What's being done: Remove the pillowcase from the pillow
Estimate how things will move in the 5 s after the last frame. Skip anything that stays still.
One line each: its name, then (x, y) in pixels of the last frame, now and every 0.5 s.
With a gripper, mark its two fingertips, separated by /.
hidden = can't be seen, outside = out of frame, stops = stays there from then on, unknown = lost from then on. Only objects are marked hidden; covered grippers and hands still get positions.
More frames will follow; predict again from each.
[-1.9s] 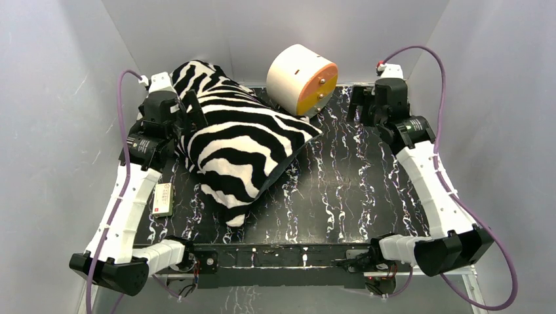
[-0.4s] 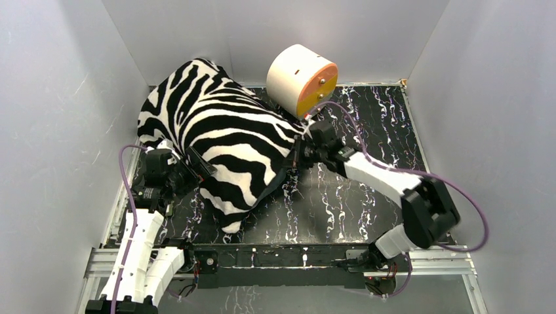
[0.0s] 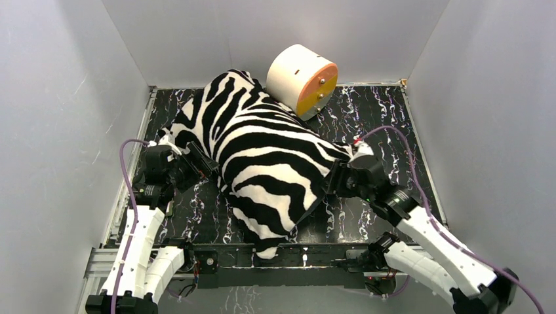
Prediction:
pillow in zebra and grey pillowcase: (257, 158) (257, 158) (253, 158) (252, 158) (253, 154) (251, 151) (244, 150) (239, 149) (237, 147) (241, 144) (248, 142)
robot's left gripper: (200, 177)/(218, 164) (207, 182)/(223, 170) (208, 186)/(224, 173) (227, 196)/(237, 183) (235, 178)/(235, 178) (224, 160)/(224, 160) (215, 145)/(215, 145) (217, 143)/(217, 143) (217, 144)/(217, 144) (197, 152)/(217, 144) (225, 164)/(236, 155)
robot's right gripper: (319, 182)/(332, 184) (293, 148)/(312, 143) (284, 165)/(292, 162) (282, 167)/(289, 165) (283, 160)/(306, 155) (285, 162)/(309, 156) (278, 153)/(298, 141) (239, 199)/(251, 173) (251, 185)/(262, 172) (268, 167)/(270, 166) (273, 164)/(275, 163)

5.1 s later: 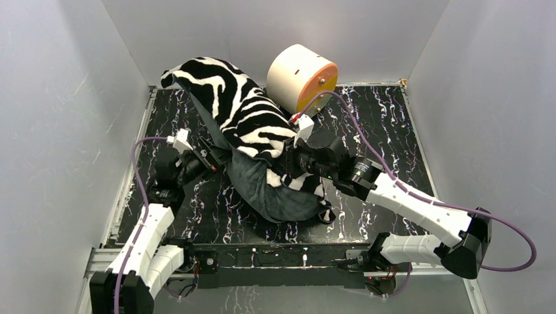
pillow in zebra and grey pillowcase: (250, 141) (254, 139) (253, 138) (247, 140) (255, 141) (253, 144) (244, 147) (241, 149) stops
robot's left gripper: (226, 164)/(236, 155) (243, 156)/(243, 156) (228, 151)/(228, 151) (226, 141)/(228, 141) (219, 162)/(238, 157) (241, 170)/(241, 170) (246, 176)/(248, 176) (238, 168)/(256, 169) (253, 161)/(273, 169) (275, 176)/(286, 184) (289, 182)/(289, 182)
robot's right gripper: (273, 164)/(275, 163) (275, 162)/(277, 161) (276, 154)/(278, 153) (286, 141)/(290, 140) (302, 144)/(316, 143) (300, 152)/(315, 151) (302, 139)/(320, 138) (327, 128)/(352, 129) (304, 165)/(314, 170) (315, 164)/(320, 166) (329, 158)/(348, 169)

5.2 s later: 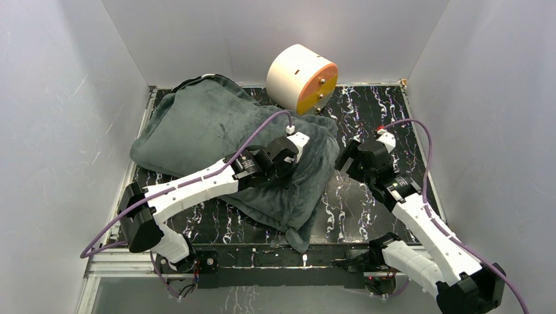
robot's left gripper: (293, 182)/(293, 182) (282, 167)/(305, 181) (295, 155)/(318, 172) (297, 170)/(304, 176) (298, 169)/(298, 169) (291, 165)/(291, 165) (288, 170)/(288, 170) (284, 169)/(284, 169) (267, 167)/(267, 167) (301, 121)/(322, 134) (301, 139)/(301, 139)
robot's right gripper: (337, 159)/(359, 170) (346, 156)/(368, 165) (332, 163)/(350, 175) (326, 168)/(338, 176) (316, 164)/(331, 170) (329, 167)/(329, 167) (321, 161)/(332, 164) (325, 168)/(325, 168) (324, 176)/(324, 176) (324, 174)/(324, 174) (330, 173)/(330, 173)

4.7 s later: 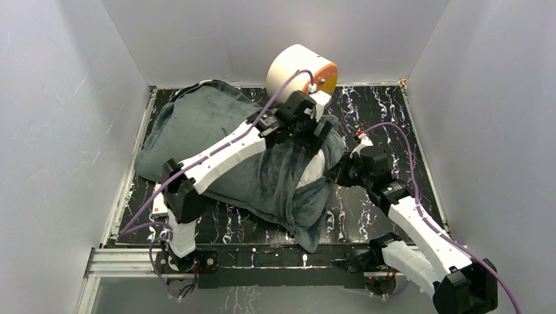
robot's left gripper: (302, 134)/(321, 148) (293, 140)/(293, 140) (286, 148)/(286, 148) (285, 146)/(285, 146) (275, 144)/(276, 144) (294, 132)/(315, 149) (317, 154)/(332, 176) (305, 149)/(325, 166) (304, 150)/(322, 164) (311, 157)/(311, 157) (304, 152)/(304, 152)
robot's right gripper: (325, 173)/(325, 173) (332, 175)/(332, 175) (321, 153)/(331, 155) (333, 147)/(333, 147) (340, 160)/(340, 160) (343, 155)/(343, 155) (344, 158)/(344, 158) (344, 160)/(344, 160) (340, 163)/(345, 168) (326, 172)/(332, 180) (337, 177)/(337, 178)

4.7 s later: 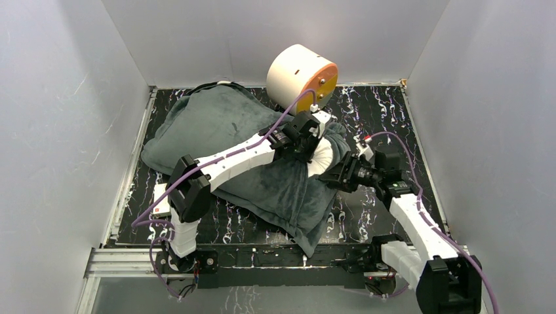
pillow in zebra and grey pillowcase: (246, 160) (237, 157) (232, 156) (228, 156) (226, 158) (228, 162) (228, 163) (231, 163) (233, 161) (239, 150) (241, 147)
small white box: (162, 200) (162, 200) hidden hidden hidden (171, 214) (171, 218) (173, 224) stops
robot's left gripper: (311, 157)/(311, 157) (298, 146)/(298, 146) (280, 141)/(280, 141) (285, 142)/(285, 142) (288, 142)/(288, 142) (284, 143)/(304, 155) (274, 169)/(300, 178) (284, 168)/(284, 168) (295, 162)/(295, 162) (294, 159)/(294, 159) (283, 160)/(283, 161)
robot's right gripper: (319, 176)/(325, 182) (351, 175)/(351, 176) (329, 178)/(336, 184) (286, 175)/(298, 180) (312, 179)/(312, 179) (314, 187)/(314, 187) (311, 188)/(311, 188) (328, 182)/(328, 182) (326, 184)/(326, 184) (298, 194)/(298, 194) (297, 183)/(309, 185)

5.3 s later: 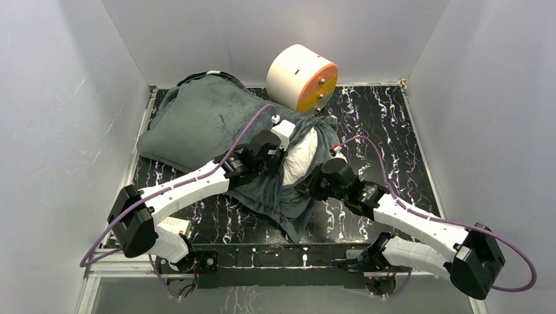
robot's left gripper: (284, 161)/(284, 161) (276, 157)/(276, 157) (263, 147)/(282, 157) (266, 176)/(290, 188) (265, 163)/(265, 163) (262, 168)/(267, 169) (254, 148)/(275, 156) (285, 177)/(303, 194) (288, 180)/(288, 180) stops
robot's right gripper: (296, 187)/(299, 188) (307, 203)/(307, 203) (300, 199)/(300, 199) (299, 199)/(299, 199) (308, 199)/(308, 199) (304, 202)/(304, 202) (299, 200)/(299, 200) (302, 200)/(302, 200) (307, 198)/(307, 198) (304, 197)/(305, 197) (297, 195)/(305, 203)

